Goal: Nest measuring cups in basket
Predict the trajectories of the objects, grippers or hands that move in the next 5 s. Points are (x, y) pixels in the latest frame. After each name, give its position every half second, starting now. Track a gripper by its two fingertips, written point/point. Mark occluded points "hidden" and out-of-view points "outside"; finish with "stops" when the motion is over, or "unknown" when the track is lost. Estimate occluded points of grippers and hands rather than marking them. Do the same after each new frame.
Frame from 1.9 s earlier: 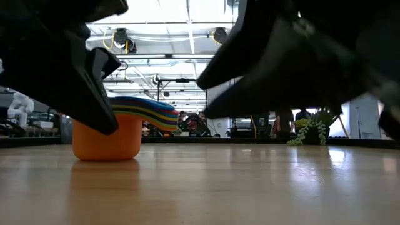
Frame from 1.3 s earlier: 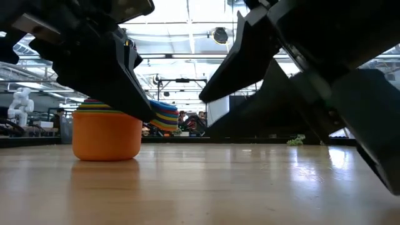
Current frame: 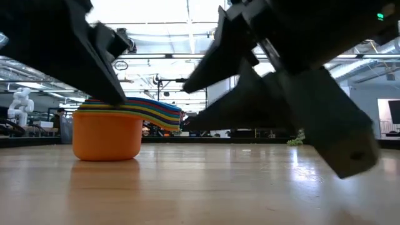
stack of colorful measuring cups: (117, 126) (117, 126) (117, 126) (115, 126) (111, 126) (110, 126) (109, 126) (107, 126) (102, 124) (98, 122) (96, 121)
robot's left gripper: (122, 105)/(121, 105) (123, 28)/(122, 28) (109, 79)/(108, 79) (104, 106)/(103, 106) (101, 108)/(100, 108) (101, 108)/(100, 108) (100, 108)/(100, 108) (99, 108)/(99, 109) (97, 109)/(97, 109) (96, 110)/(95, 110) (92, 111)/(91, 111)
robot's right gripper: (186, 122)/(184, 90) (186, 116)/(190, 80) (182, 124)/(184, 86) (171, 136)/(171, 98) (169, 136)/(166, 98) (173, 155)/(162, 117) (182, 166)/(165, 130) (178, 160)/(162, 128) (172, 146)/(163, 127) (162, 134)/(154, 115) (151, 118)/(145, 98)

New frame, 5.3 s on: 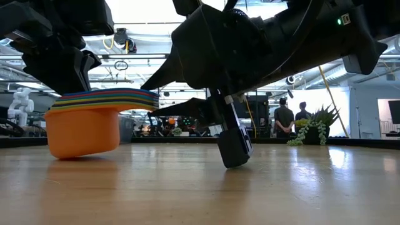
stack of colorful measuring cups: (94, 120) (93, 115) (97, 112) (99, 110) (100, 109) (104, 109) (112, 109) (116, 109) (115, 109) (110, 110) (103, 111)
robot's left gripper: (90, 112)/(89, 112) (88, 112)/(88, 112) (87, 113)/(86, 113) (87, 113)/(86, 113) (90, 112)/(89, 112) (93, 87)/(92, 86) (124, 27)/(113, 19) (137, 69)/(134, 81) (142, 82)/(142, 90) (140, 87)/(140, 91) (140, 89)/(139, 93)
robot's right gripper: (148, 113)/(143, 93) (141, 102)/(136, 78) (136, 89)/(134, 65) (133, 84)/(131, 67) (133, 80)/(132, 69) (137, 83)/(136, 71) (141, 83)/(140, 72) (145, 84)/(145, 74) (147, 83)/(148, 73) (149, 87)/(150, 67) (149, 88)/(149, 66)

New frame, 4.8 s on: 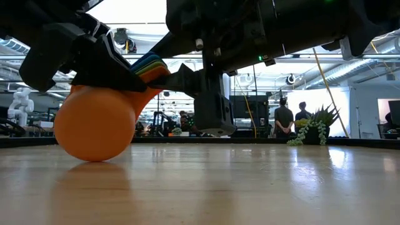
stack of colorful measuring cups: (104, 111) (100, 111) (92, 109) (95, 108) (108, 109) (108, 108) (105, 108) (102, 107) (97, 107) (93, 107) (81, 103)
robot's left gripper: (141, 88)/(140, 92) (138, 89)/(137, 94) (132, 87)/(129, 93) (133, 77)/(128, 87) (121, 29)/(106, 22) (129, 36)/(116, 19) (144, 55)/(123, 38) (147, 81)/(124, 72) (143, 80)/(129, 74) (143, 76)/(131, 70) (139, 69)/(130, 66)
robot's right gripper: (149, 89)/(149, 65) (147, 89)/(147, 67) (140, 88)/(142, 69) (139, 84)/(140, 74) (145, 84)/(146, 75) (136, 79)/(136, 69) (136, 79)/(136, 69) (136, 78)/(136, 68) (134, 78)/(134, 67) (137, 81)/(137, 63) (137, 81)/(138, 54)

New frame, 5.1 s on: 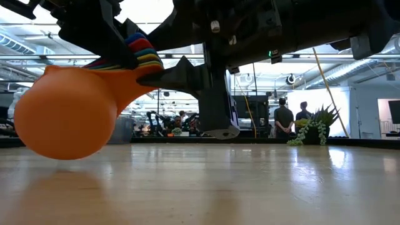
stack of colorful measuring cups: (79, 102) (87, 102) (96, 101) (94, 93) (97, 96) (101, 102) (110, 104) (120, 107) (127, 110) (130, 111) (130, 111)
robot's left gripper: (139, 69)/(130, 65) (135, 65)/(122, 60) (141, 59)/(110, 33) (137, 45)/(107, 18) (125, 46)/(92, 19) (111, 59)/(76, 37) (100, 42)/(63, 24) (118, 50)/(95, 42) (124, 62)/(109, 59) (103, 74)/(96, 72) (109, 84)/(100, 81)
robot's right gripper: (137, 81)/(138, 54) (136, 70)/(137, 57) (137, 67)/(138, 58) (135, 61)/(136, 54) (137, 66)/(137, 58) (138, 72)/(138, 63) (148, 72)/(149, 65) (150, 77)/(149, 70) (151, 84)/(151, 77) (153, 89)/(153, 82) (153, 89)/(152, 82)

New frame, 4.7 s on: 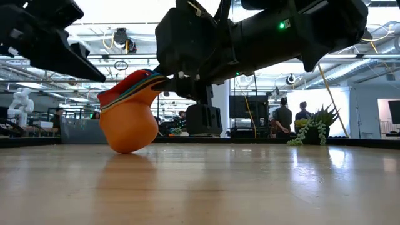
stack of colorful measuring cups: (131, 111) (130, 111) (129, 111) (138, 111) (141, 111) (140, 111) stops
robot's left gripper: (104, 80)/(97, 78) (111, 99)/(102, 99) (110, 98)/(107, 97) (117, 105)/(116, 104) (125, 102)/(120, 100) (125, 102)/(120, 100) (125, 101)/(120, 99) (128, 96)/(124, 93) (128, 96)/(124, 93) (127, 96)/(123, 93) (128, 91)/(121, 87)
robot's right gripper: (153, 88)/(153, 82) (153, 88)/(152, 82) (152, 87)/(152, 80) (157, 87)/(157, 76) (158, 88)/(157, 76) (158, 88)/(158, 76) (158, 87)/(158, 75) (157, 92)/(157, 69) (157, 93)/(157, 67) (158, 88)/(157, 72) (159, 90)/(158, 79)

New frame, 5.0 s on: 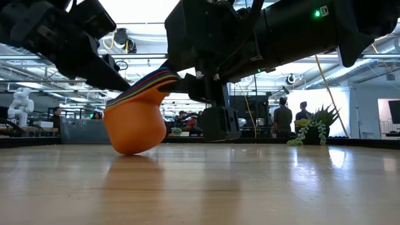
stack of colorful measuring cups: (138, 112) (138, 112) (136, 97) (134, 76) (145, 58) (146, 56) (143, 51) (139, 46) (136, 40) (137, 37) (133, 38)
robot's left gripper: (128, 91)/(121, 87) (122, 53)/(107, 37) (112, 40)/(104, 27) (111, 41)/(105, 31) (111, 14)/(107, 7) outside (120, 6)/(125, 5) (126, 10)/(130, 13) (126, 7)/(130, 9) (114, 1)/(115, 1) (134, 11)/(136, 12)
robot's right gripper: (159, 90)/(158, 79) (160, 90)/(159, 81) (155, 77)/(155, 68) (153, 63)/(153, 55) (160, 44)/(161, 38) (163, 42)/(164, 37) (160, 26)/(162, 22) (161, 25)/(162, 22) (157, 33)/(159, 29) (162, 32)/(163, 30) (153, 29)/(155, 26)

